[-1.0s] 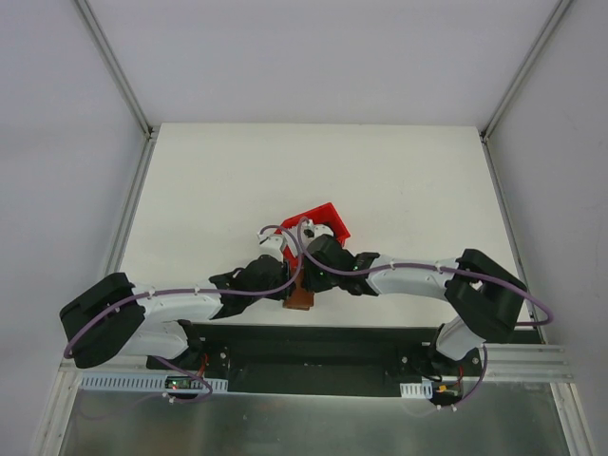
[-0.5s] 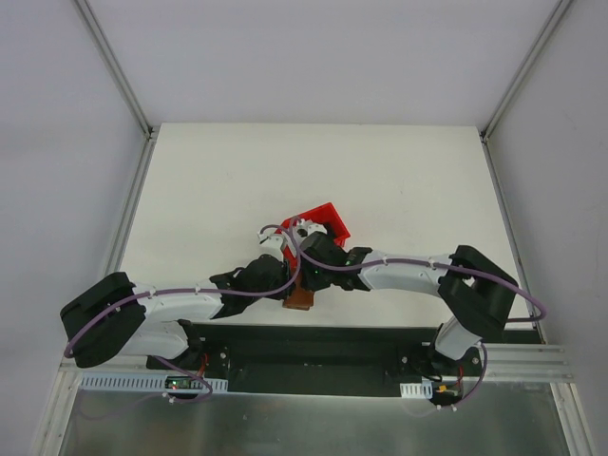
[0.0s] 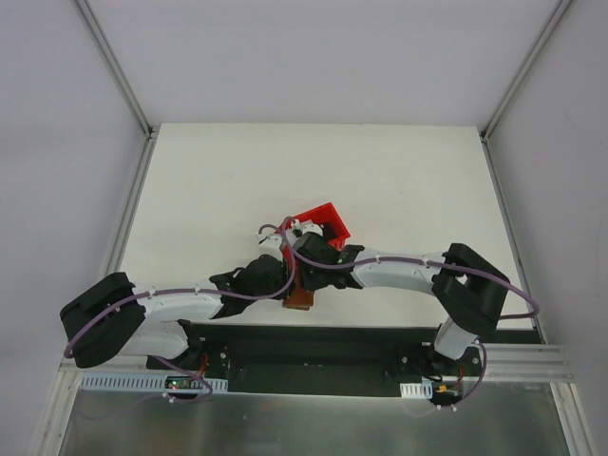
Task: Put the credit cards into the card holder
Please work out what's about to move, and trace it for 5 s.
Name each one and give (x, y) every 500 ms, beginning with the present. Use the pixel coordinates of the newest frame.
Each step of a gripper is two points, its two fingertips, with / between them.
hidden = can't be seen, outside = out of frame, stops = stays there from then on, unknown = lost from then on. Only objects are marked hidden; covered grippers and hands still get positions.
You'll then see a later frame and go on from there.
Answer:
robot's left gripper: (290, 284)/(295, 285) (290, 284)/(295, 285) (288, 285)/(294, 286) (290, 284)/(294, 285) (290, 284)/(295, 285) (290, 284)/(294, 285) (290, 284)/(294, 285) (283, 284)/(294, 286) (263, 275)/(292, 279) (252, 279)/(279, 281) (271, 285)/(287, 287)
robot's right gripper: (303, 285)/(304, 285) (303, 286)/(304, 286) (302, 287)/(303, 287) (298, 287)/(303, 285) (303, 288)/(304, 287) (304, 288)/(304, 288) (303, 288)/(304, 288) (299, 289)/(305, 287) (307, 282)/(323, 276) (318, 288)/(327, 286) (301, 285)/(306, 284)

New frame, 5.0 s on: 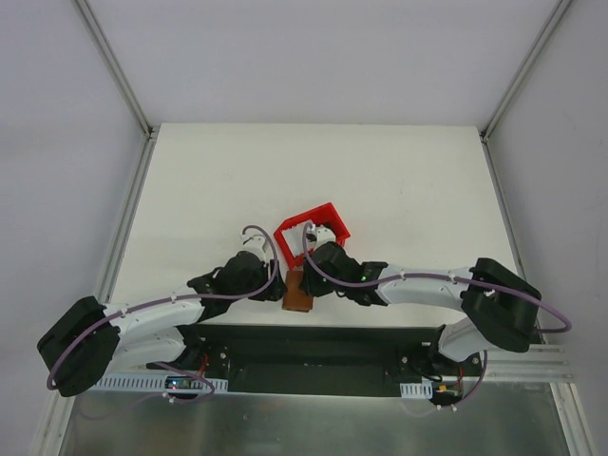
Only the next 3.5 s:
robot's left gripper: (272, 285)/(287, 287) (277, 285)/(290, 286) (282, 286)/(291, 287) (287, 287)/(294, 288) (288, 287)/(294, 287) (289, 287)/(293, 287) (276, 284)/(281, 284) (233, 260)/(262, 255)
robot's right gripper: (300, 285)/(305, 284) (302, 293)/(305, 292) (301, 287)/(307, 285) (304, 289)/(307, 288) (304, 286)/(307, 285) (302, 286)/(304, 286) (304, 286)/(307, 284) (301, 279)/(325, 264)

